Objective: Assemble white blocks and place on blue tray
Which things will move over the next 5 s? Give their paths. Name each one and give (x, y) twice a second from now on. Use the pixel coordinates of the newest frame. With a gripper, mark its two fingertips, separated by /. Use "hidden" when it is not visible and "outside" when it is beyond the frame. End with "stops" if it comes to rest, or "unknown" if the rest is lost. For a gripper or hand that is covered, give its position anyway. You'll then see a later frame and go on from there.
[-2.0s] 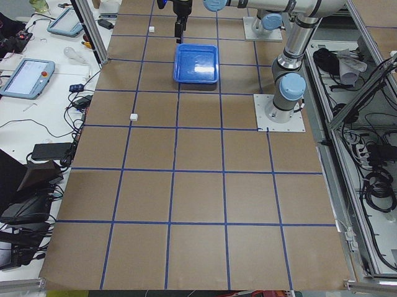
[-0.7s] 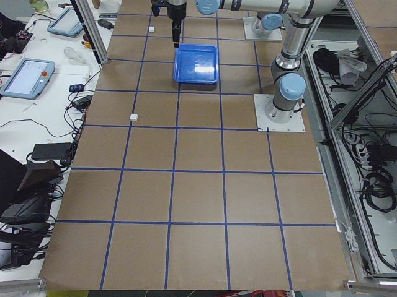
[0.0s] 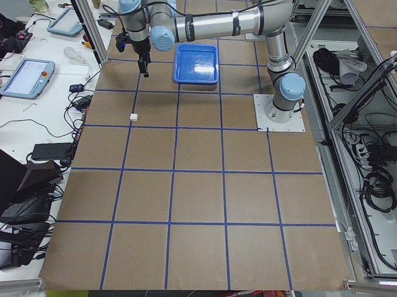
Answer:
white block: (134, 117) (134, 117) (134, 117) (134, 117) (135, 116) (152, 96) (169, 77) (183, 63) (189, 63) (195, 64) (197, 65)
robot's left gripper: (147, 79)/(148, 66) (131, 108)/(134, 95) (129, 122)/(133, 109) (132, 123)/(135, 113) (135, 119)/(137, 114) (142, 103)/(144, 98) (167, 76)/(168, 71) (184, 64)/(184, 60) (191, 64)/(191, 60) (196, 67)/(196, 63) (198, 66)/(198, 62)
robot's right gripper: outside outside outside (178, 1)/outside (166, 17)/(157, 11) (162, 27)/(151, 23) (162, 30)/(150, 28) (161, 31)/(149, 29) (158, 29)/(145, 28) (160, 32)/(148, 32) (160, 32)/(148, 31)

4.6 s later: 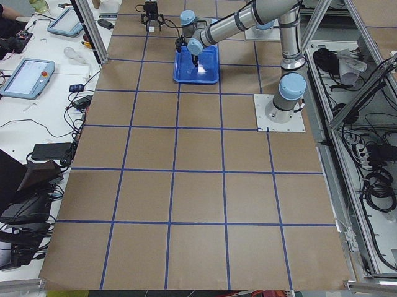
robot's left gripper: (197, 67)/(197, 63) (198, 67)/(198, 61) (196, 68)/(196, 58) (192, 66)/(191, 55) (193, 71)/(194, 62) (197, 69)/(197, 68) stops
robot's right gripper: (160, 32)/(148, 32) (160, 32)/(148, 32) (157, 33)/(151, 33) (156, 29)/(151, 29) (167, 31)/(161, 31) (186, 44)/(180, 44) (198, 54)/(192, 54) (202, 58)/(196, 59) (201, 62)/(195, 62) stops

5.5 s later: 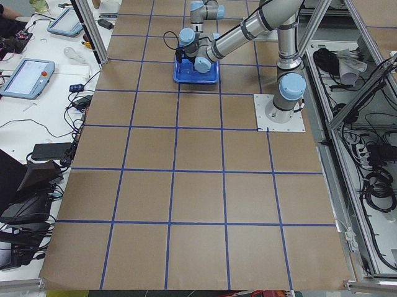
robot's left gripper: (198, 68)/(198, 67) (198, 67)/(198, 67) (198, 68)/(198, 67) (198, 67)/(198, 67) (193, 66)/(193, 65) (186, 56)/(186, 54) (187, 45)/(188, 43) (186, 46)/(187, 42) (186, 48)/(189, 38) (190, 50)/(192, 38) (189, 50)/(191, 37)
robot's right gripper: (201, 64)/(194, 64) (203, 63)/(191, 63) (200, 56)/(186, 55) (198, 43)/(184, 41) (195, 23)/(181, 20) outside outside outside outside outside outside

